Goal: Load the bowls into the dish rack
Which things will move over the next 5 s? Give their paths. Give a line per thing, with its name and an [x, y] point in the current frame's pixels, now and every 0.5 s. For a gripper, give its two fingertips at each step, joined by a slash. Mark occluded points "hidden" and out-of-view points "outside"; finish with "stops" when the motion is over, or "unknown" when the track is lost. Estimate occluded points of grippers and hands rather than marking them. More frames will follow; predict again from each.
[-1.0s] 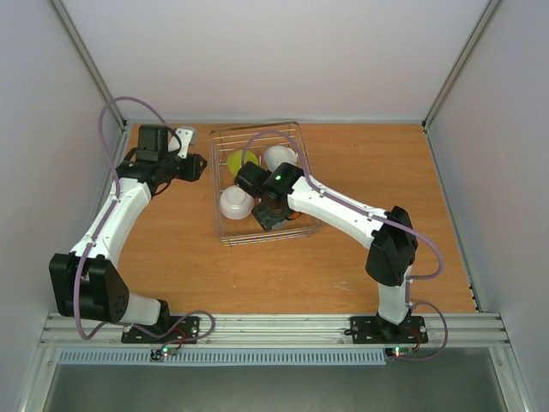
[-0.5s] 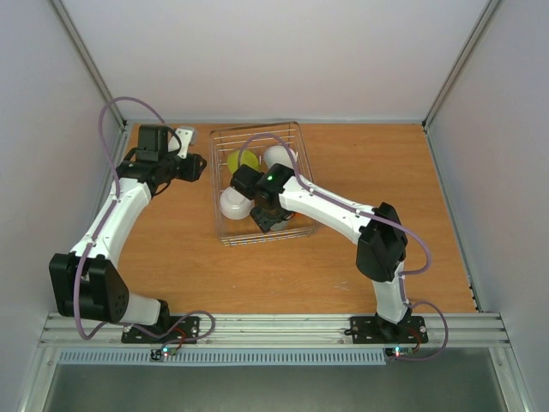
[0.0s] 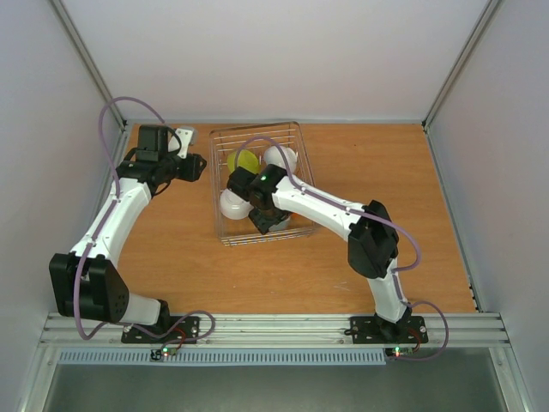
gray bowl: [273, 216] [271, 216] [269, 217] [268, 217] [268, 217] [268, 218] [271, 220] [269, 224] [263, 227] stops
robot's left gripper: [195, 158]/[207, 161] [195, 158]/[207, 161] [195, 157]/[208, 161] [195, 158]/[208, 161] [195, 158]/[208, 161] [195, 158]/[208, 161] [194, 158]/[207, 161] [194, 158]/[207, 161] [194, 157]/[207, 160] [193, 157]/[206, 160] [183, 157]/[196, 159]
robot's right gripper: [262, 220]/[280, 207] [261, 220]/[278, 207] [260, 220]/[276, 207] [260, 220]/[276, 207] [260, 220]/[276, 206] [261, 220]/[280, 203] [262, 223]/[282, 204] [255, 226]/[276, 207] [245, 230]/[267, 209] [247, 224]/[271, 205] [306, 186]/[339, 179]

